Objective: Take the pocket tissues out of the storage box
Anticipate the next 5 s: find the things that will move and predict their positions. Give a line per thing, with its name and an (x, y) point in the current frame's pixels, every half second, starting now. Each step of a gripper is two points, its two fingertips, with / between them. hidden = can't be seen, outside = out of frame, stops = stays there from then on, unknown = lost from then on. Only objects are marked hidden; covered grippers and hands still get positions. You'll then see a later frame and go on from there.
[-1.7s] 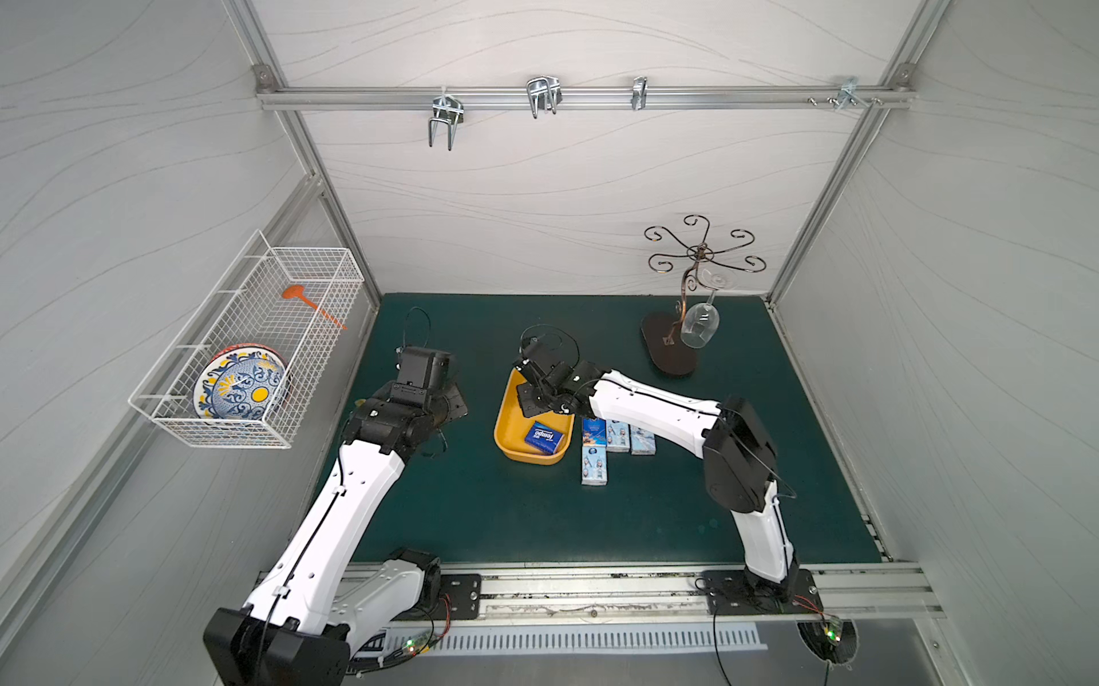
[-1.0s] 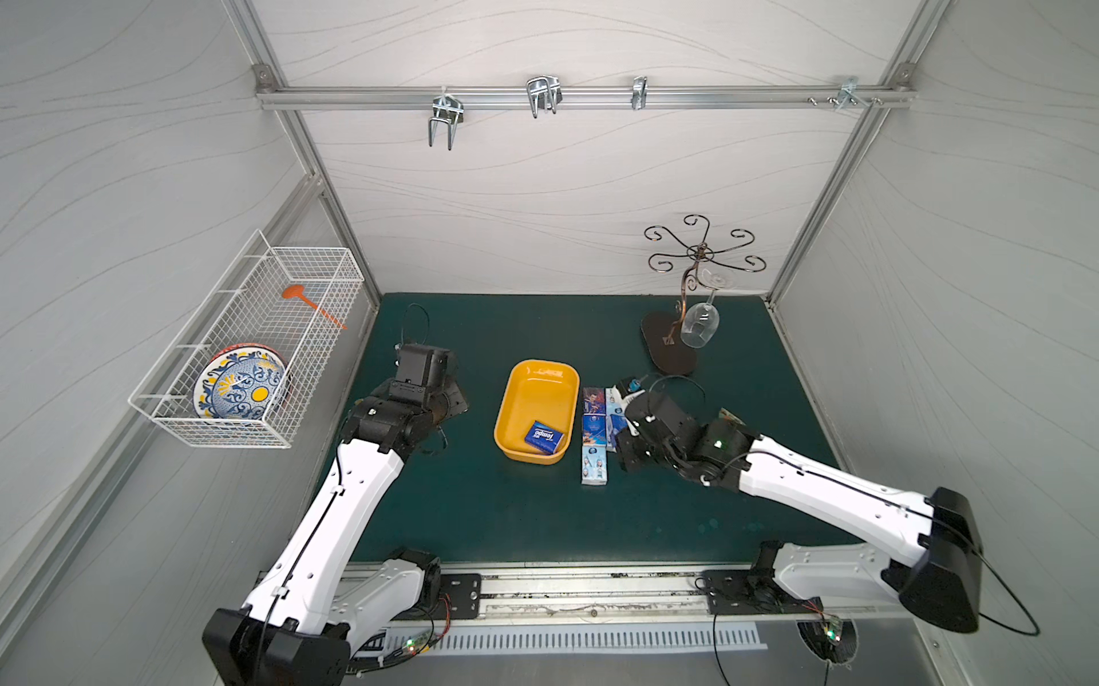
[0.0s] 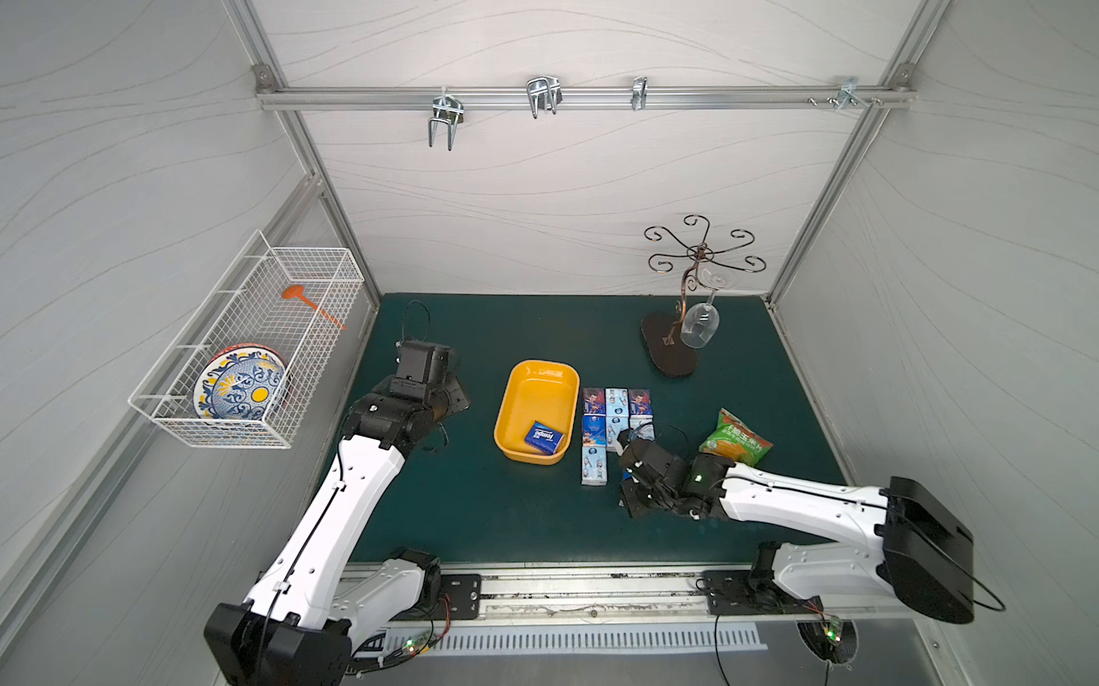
light blue and white tissue pack: (634, 489) (634, 489) (633, 488) (627, 484) (620, 477) (620, 471) stops
right gripper: (630, 513)/(623, 485) (647, 501)/(645, 481) (641, 492)/(641, 478) (635, 489)/(635, 475) (628, 481)/(628, 469) (625, 475)/(625, 464) (622, 472)/(622, 462) (622, 472)/(622, 461) (602, 441)/(597, 425) (579, 431)/(578, 414) (554, 434)/(562, 422)

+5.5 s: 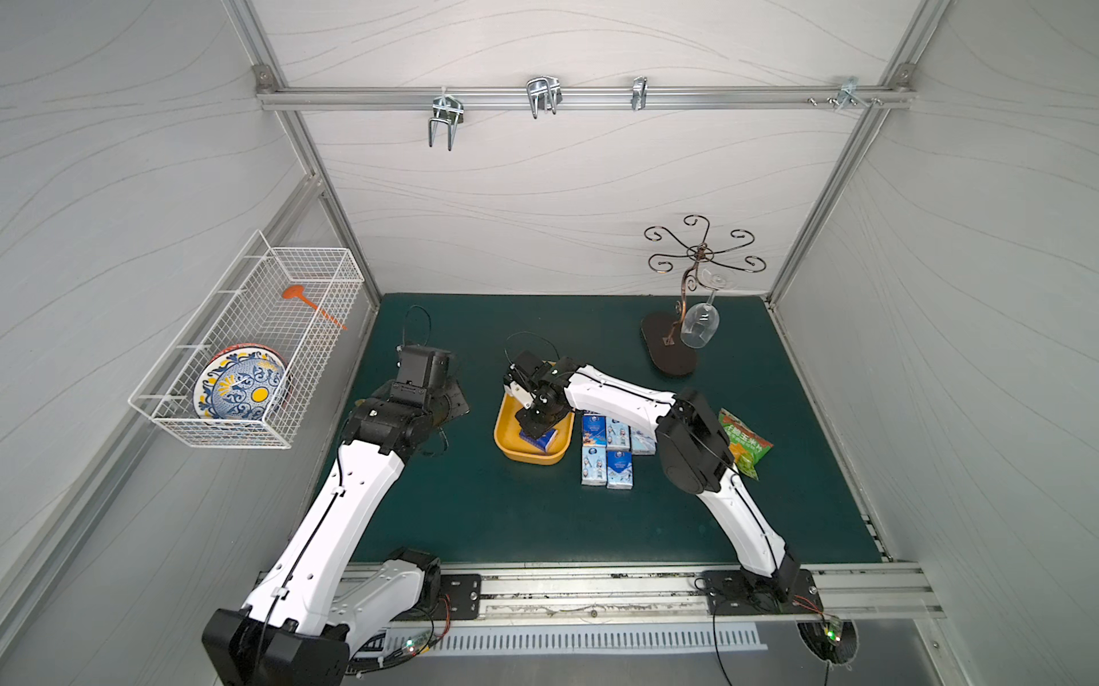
dark blue tissue pack: (539, 437) (542, 425) (546, 414) (548, 407) (548, 408) (584, 416) (637, 436) (655, 480) stops
right gripper: (529, 437)/(546, 429) (533, 423)/(550, 416) (537, 410)/(554, 402) (539, 404)/(556, 396) (538, 411)/(555, 401) (578, 424)/(586, 409) (636, 449)/(631, 427) (653, 488)/(649, 467) (654, 485)/(651, 463) stops

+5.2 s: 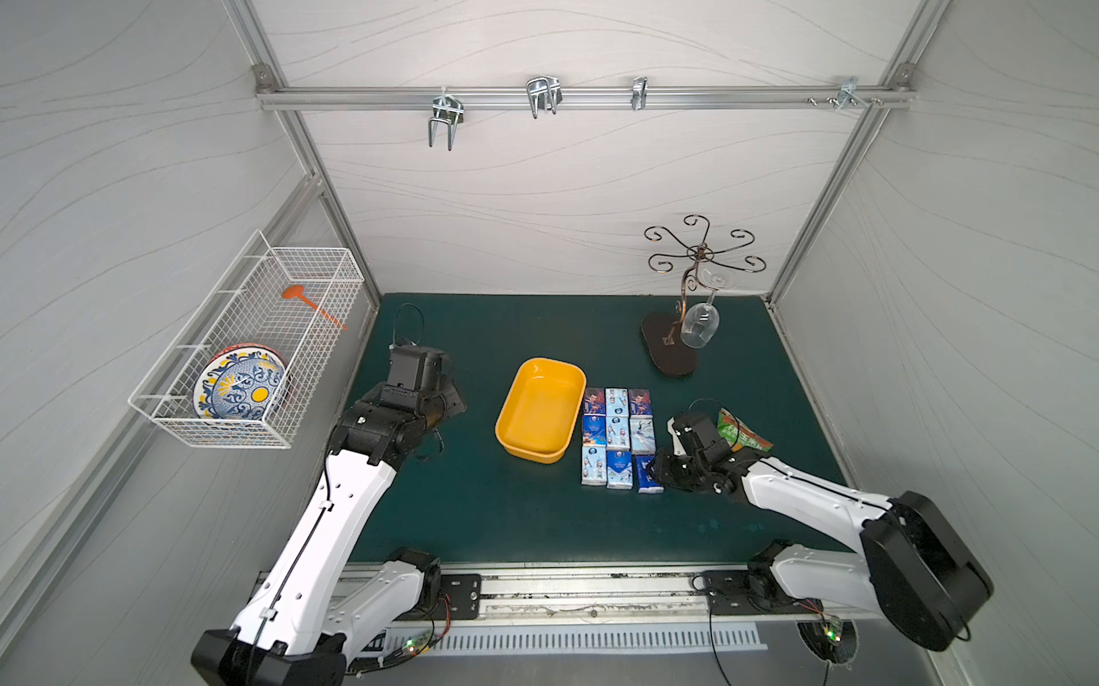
yellow storage box: (541, 410) (541, 410) (541, 410) (541, 410) (541, 410) (541, 410) (541, 410) (541, 410) (533, 407) (515, 402) (510, 401)
left gripper: (464, 408)/(455, 391) (464, 408)/(455, 391) (464, 408)/(455, 391) (464, 408)/(455, 391) (466, 409)/(457, 391) (470, 410)/(462, 391) (493, 409)/(479, 400) (518, 407)/(499, 410) (511, 403)/(498, 406) (488, 398)/(481, 398) (501, 380)/(483, 383)
right gripper: (654, 477)/(654, 466) (650, 473)/(650, 462) (649, 472)/(649, 461) (648, 472)/(648, 461) (647, 468)/(646, 456) (645, 458)/(643, 441) (637, 459)/(635, 439) (630, 464)/(629, 443) (630, 466)/(629, 446) (630, 468)/(629, 448) (649, 433)/(648, 413)

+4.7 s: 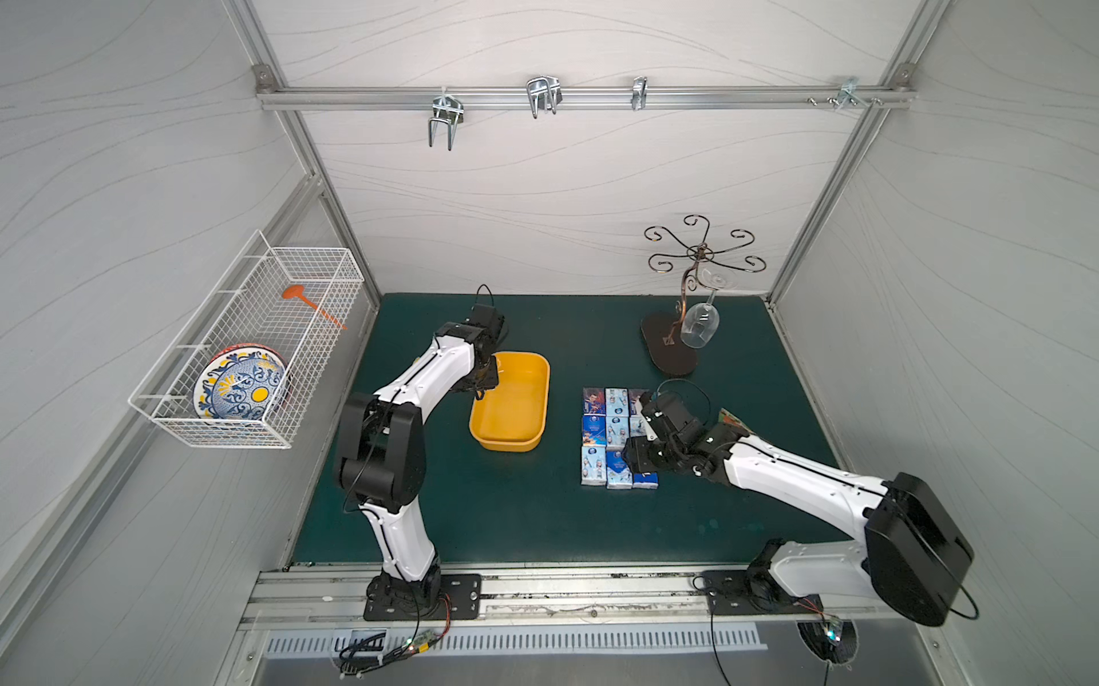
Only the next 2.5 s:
left gripper: (483, 396)/(476, 396) (513, 369)/(488, 374) (500, 385)/(481, 381) (486, 401)/(475, 389) (472, 417)/(469, 396) (472, 417)/(469, 396)
right gripper: (630, 468)/(629, 448) (661, 410)/(661, 389) (674, 411)/(675, 391) (687, 412)/(689, 393) (701, 413)/(702, 394) (701, 413)/(702, 394)

